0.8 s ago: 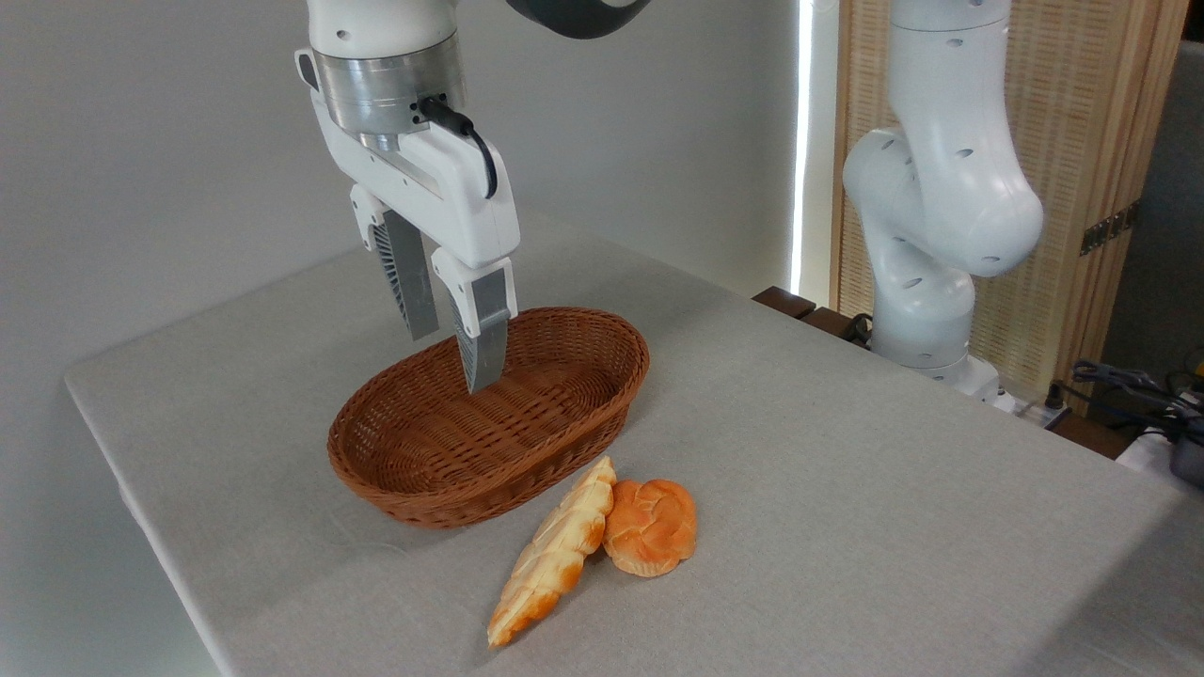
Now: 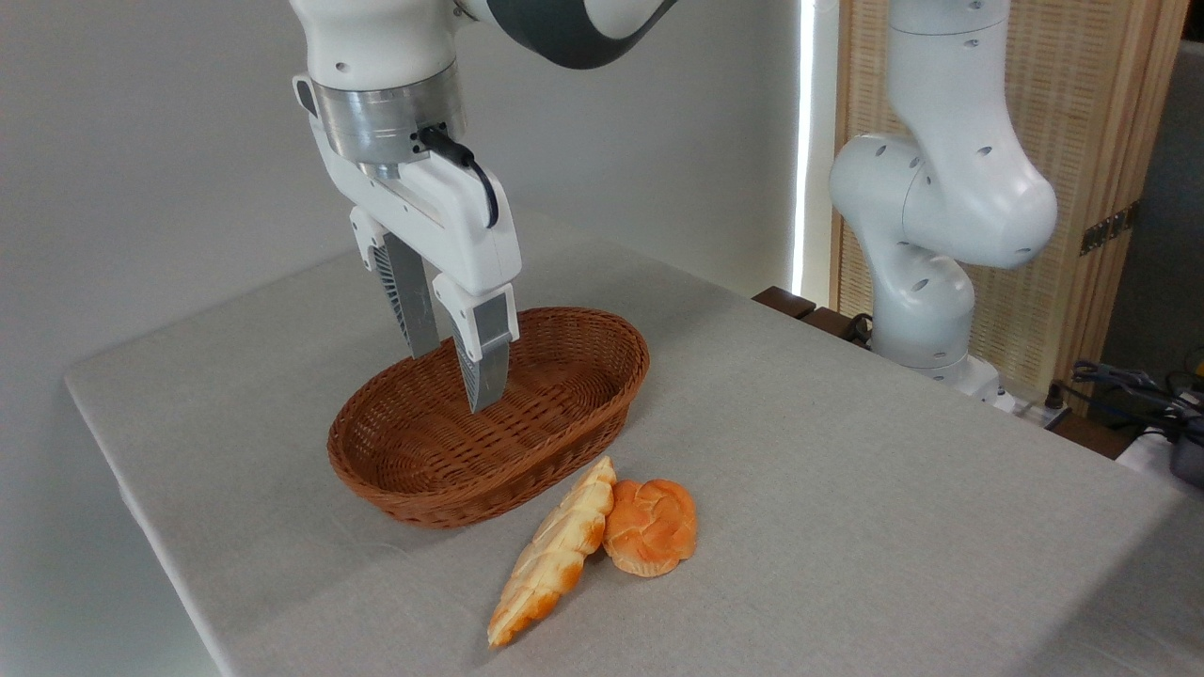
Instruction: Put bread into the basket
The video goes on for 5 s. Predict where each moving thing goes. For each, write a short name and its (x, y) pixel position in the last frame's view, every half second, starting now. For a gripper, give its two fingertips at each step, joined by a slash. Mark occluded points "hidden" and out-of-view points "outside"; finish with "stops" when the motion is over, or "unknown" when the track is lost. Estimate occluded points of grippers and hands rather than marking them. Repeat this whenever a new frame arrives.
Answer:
long golden bread: (555, 553) (555, 553) (555, 553) (555, 553) (555, 553) (555, 553) (553, 549) (549, 543) (551, 547) (553, 547) (508, 480)
white gripper with gray fingers: (425, 354)/(484, 408) (423, 348)/(478, 403) (420, 343)/(473, 398) (423, 361)/(476, 416) (461, 373)/(517, 424) (506, 435)/(576, 484) (528, 493)/(601, 547) (542, 523)/(606, 585) (540, 527)/(595, 577) (551, 534)/(574, 549) (510, 467)/(528, 481)

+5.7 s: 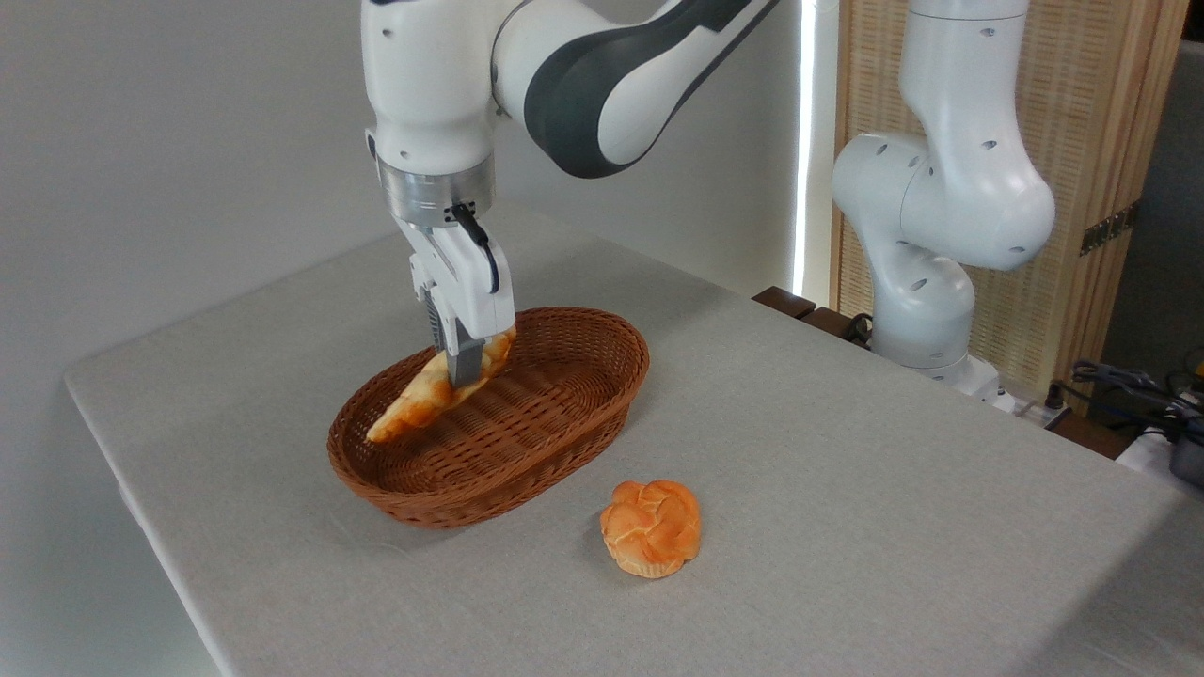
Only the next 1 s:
white gripper with gray fingers: (451, 374)/(465, 385) (453, 372)/(482, 408) (438, 369)/(489, 423)

